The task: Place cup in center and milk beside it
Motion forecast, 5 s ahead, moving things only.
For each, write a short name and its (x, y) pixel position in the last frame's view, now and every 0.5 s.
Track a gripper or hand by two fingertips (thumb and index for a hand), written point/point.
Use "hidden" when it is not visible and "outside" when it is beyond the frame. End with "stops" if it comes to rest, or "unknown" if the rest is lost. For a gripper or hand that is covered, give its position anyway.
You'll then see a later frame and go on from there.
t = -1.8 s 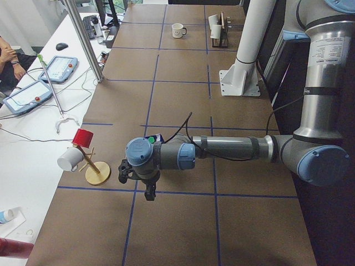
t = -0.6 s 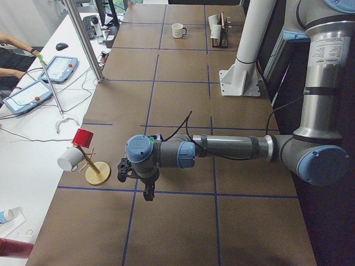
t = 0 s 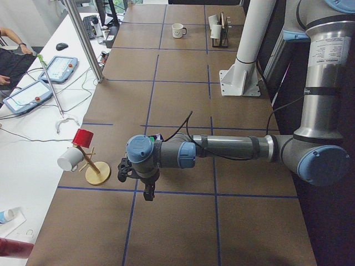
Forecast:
white mug with black handle: (178, 30) (178, 30) (178, 30) (178, 30) (178, 30) (178, 30) (176, 29) (172, 30) (166, 39) (166, 54) (166, 68)
hand on the left: (9, 78)/(10, 82) (9, 77)/(10, 81) (9, 76)/(11, 79) (9, 75)/(11, 78) (10, 68)/(12, 72) (12, 60)/(12, 65) (20, 66)/(21, 70) (25, 61)/(28, 64) (27, 37)/(31, 40) (30, 38)/(31, 38) (33, 38)/(32, 37)
hand on the right: (28, 53)/(33, 54) (26, 52)/(30, 53) (24, 50)/(28, 52) (21, 48)/(25, 51) (18, 50)/(22, 52) (16, 52)/(19, 54) (27, 54)/(30, 56) (31, 57)/(33, 58) (21, 56)/(21, 59) (20, 53)/(18, 54) (19, 49)/(15, 48)
robot's right gripper: (173, 0)/outside (175, 11)/(176, 7) (178, 20)/(178, 16) (178, 25)/(179, 20) (179, 29)/(179, 24) (179, 31)/(179, 26) (179, 29)/(179, 29) (174, 26)/(174, 26) (168, 39)/(169, 38) (168, 58)/(168, 57) (171, 66)/(171, 66)

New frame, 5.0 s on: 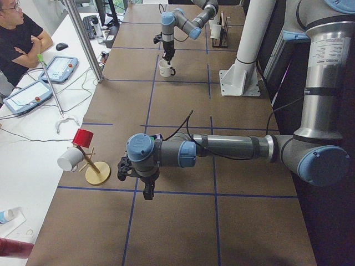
robot's left gripper: (152, 195)/(155, 175) (152, 195)/(155, 175) (152, 196)/(155, 175) (151, 195)/(155, 175) (147, 185)/(151, 165) (145, 157)/(148, 138) (154, 141)/(154, 124) (157, 145)/(157, 130) (155, 148)/(155, 133) (154, 150)/(154, 135) (155, 150)/(155, 137)
robot's right gripper: (171, 66)/(171, 66) (172, 68)/(173, 68) (173, 70)/(174, 69) (171, 71)/(175, 67) (167, 65)/(174, 60) (165, 60)/(172, 55) (166, 52)/(172, 47) (164, 45)/(169, 40) (164, 41)/(169, 36) (163, 38)/(169, 33) (163, 36)/(169, 32)

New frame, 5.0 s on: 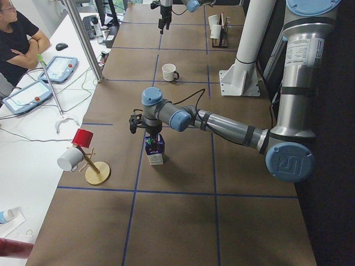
blue and white milk carton: (155, 150) (155, 149) (158, 135) (161, 112) (165, 91) (166, 80) (165, 77) stops
robot's left gripper: (155, 150)/(155, 137) (155, 146)/(155, 140) (156, 137)/(156, 131) (153, 108)/(153, 103) (165, 85)/(165, 80) (166, 73)/(166, 69) (166, 69)/(166, 65) (165, 68)/(165, 64) (164, 69)/(164, 64) (164, 69)/(164, 60) (165, 65)/(165, 56)
robot's right gripper: (163, 36)/(169, 32) (163, 36)/(168, 32) (163, 35)/(168, 31) (164, 29)/(168, 24) (168, 17)/(169, 12) (169, 13)/(169, 8) stops

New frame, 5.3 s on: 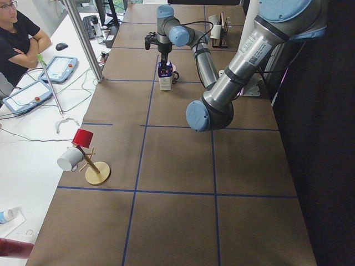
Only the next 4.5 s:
robot's left gripper: (164, 73)/(166, 63) (156, 106)/(161, 94) (153, 149)/(159, 134) (151, 176)/(157, 158) (156, 194)/(161, 175) (160, 201)/(164, 181) stops
robot's right gripper: (170, 10)/(170, 5) (176, 4)/(175, 0) stops

